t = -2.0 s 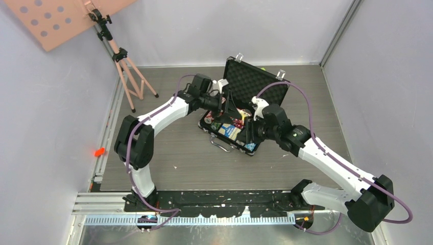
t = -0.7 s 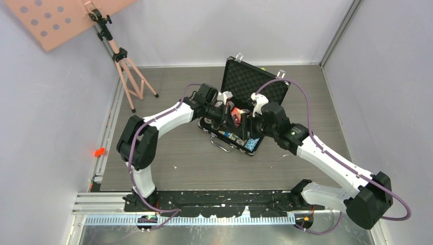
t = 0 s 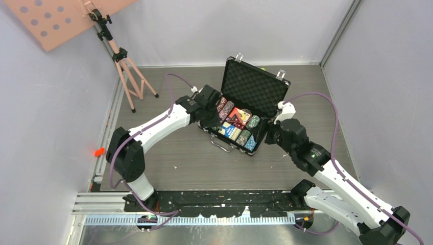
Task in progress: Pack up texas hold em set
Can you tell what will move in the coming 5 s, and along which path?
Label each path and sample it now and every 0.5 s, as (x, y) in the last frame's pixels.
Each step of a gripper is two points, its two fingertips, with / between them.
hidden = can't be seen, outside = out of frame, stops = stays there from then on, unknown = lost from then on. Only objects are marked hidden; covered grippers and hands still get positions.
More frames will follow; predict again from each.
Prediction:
black poker set case: (244, 106) (244, 106) (244, 106) (244, 106) (244, 106) (244, 106) (244, 106) (244, 106) (243, 109) (239, 116) (236, 123)
robot's left gripper: (219, 124)/(219, 124) (205, 122)/(205, 122) (208, 120)/(208, 119) (213, 124)/(213, 124) (211, 125)/(211, 124) (208, 126)/(212, 121) (189, 119)/(194, 114) (188, 128)/(197, 125) (188, 123)/(202, 120) (192, 123)/(204, 119) (227, 135)/(233, 136)
robot's right gripper: (252, 129)/(268, 128) (253, 129)/(269, 128) (254, 129)/(269, 129) (254, 130)/(270, 129) (254, 131)/(270, 130) (255, 130)/(270, 130) (290, 117)/(301, 125) (300, 107)/(300, 107) (270, 97)/(270, 97) (255, 127)/(255, 127) (247, 132)/(247, 132)

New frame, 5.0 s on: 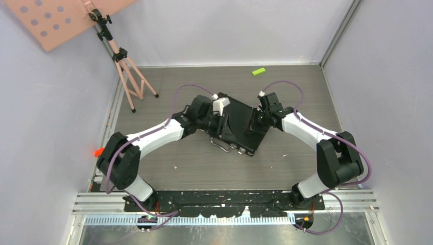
robot's left gripper: (231, 138)/(236, 139) (242, 150)/(242, 150) (241, 155)/(241, 156) (228, 153)/(228, 153) (202, 127)/(202, 127) (200, 138)/(201, 138) (199, 136)/(200, 136) (202, 138)/(202, 138) (203, 133)/(203, 133) (172, 125)/(190, 125) (145, 127)/(165, 126)
robot's right gripper: (246, 132)/(246, 132) (246, 132)/(246, 132) (246, 132)/(246, 132) (247, 131)/(247, 131) (248, 132)/(248, 132) (248, 132)/(248, 132) (248, 132)/(248, 132) (248, 132)/(248, 132) (250, 133)/(250, 133) (267, 124)/(284, 130) (285, 118)/(305, 123)

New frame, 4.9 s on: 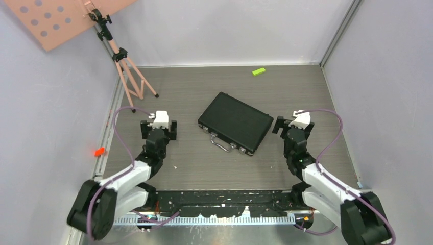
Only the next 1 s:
robot's right gripper: (281, 120)/(301, 124) (290, 122)/(306, 128) (287, 115)/(304, 121)

